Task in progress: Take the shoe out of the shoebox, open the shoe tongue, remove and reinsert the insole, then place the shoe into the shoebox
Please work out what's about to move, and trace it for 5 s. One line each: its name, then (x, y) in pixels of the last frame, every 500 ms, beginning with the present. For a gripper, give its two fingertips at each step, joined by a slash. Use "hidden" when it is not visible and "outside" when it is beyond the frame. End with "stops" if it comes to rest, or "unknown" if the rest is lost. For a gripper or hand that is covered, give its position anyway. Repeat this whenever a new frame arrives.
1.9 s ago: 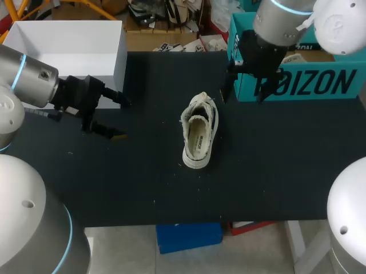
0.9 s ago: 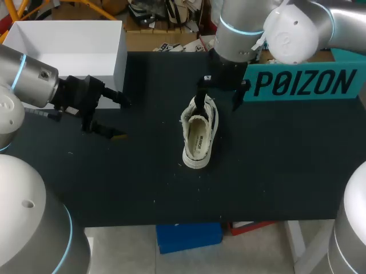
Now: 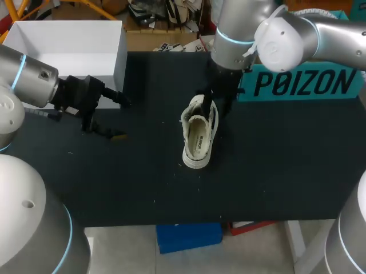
black and white canvas shoe: (200, 131) (200, 131) (200, 131) (200, 131) (200, 131) (200, 131) (206, 119) (213, 103) (230, 85) (245, 79) (259, 69)
robot's right gripper: (206, 119)/(217, 118) (207, 125)/(219, 124) (207, 130)/(219, 129) (211, 133)/(212, 132) (211, 133)/(212, 132) (211, 133)/(212, 133) (211, 120)/(211, 120) (221, 95)/(222, 95) (233, 75)/(233, 75) (245, 67)/(245, 66) (246, 67)/(246, 66)

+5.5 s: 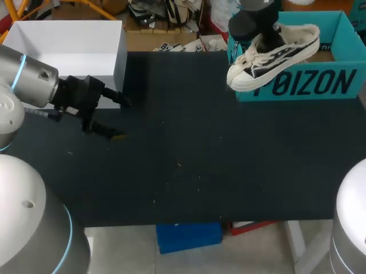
black and white canvas shoe: (273, 58) (283, 42) (285, 29) (286, 24) (287, 22) (293, 24) (294, 26) (295, 29) (292, 34) (287, 41) (285, 46)
robot's right gripper: (267, 47)/(267, 46) (279, 31)/(278, 31) (282, 14)/(282, 14) (283, 14)/(283, 13) (285, 12)/(285, 11) (291, 13)/(291, 13) (296, 15)/(296, 14) (294, 19)/(294, 19) (291, 26)/(291, 26) (285, 33)/(285, 32) (282, 39)/(282, 38)

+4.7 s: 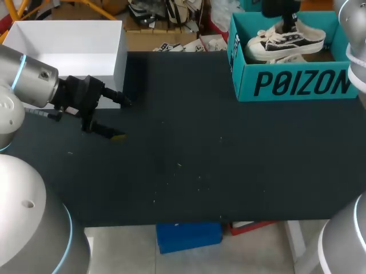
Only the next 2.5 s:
black and white canvas shoe: (286, 43) (284, 47) (283, 52) stops
robot's right gripper: (284, 35)/(284, 35) (282, 40)/(282, 40) (284, 46)/(282, 39) (289, 38)/(287, 32) (292, 28)/(291, 22) (288, 20)/(289, 13)

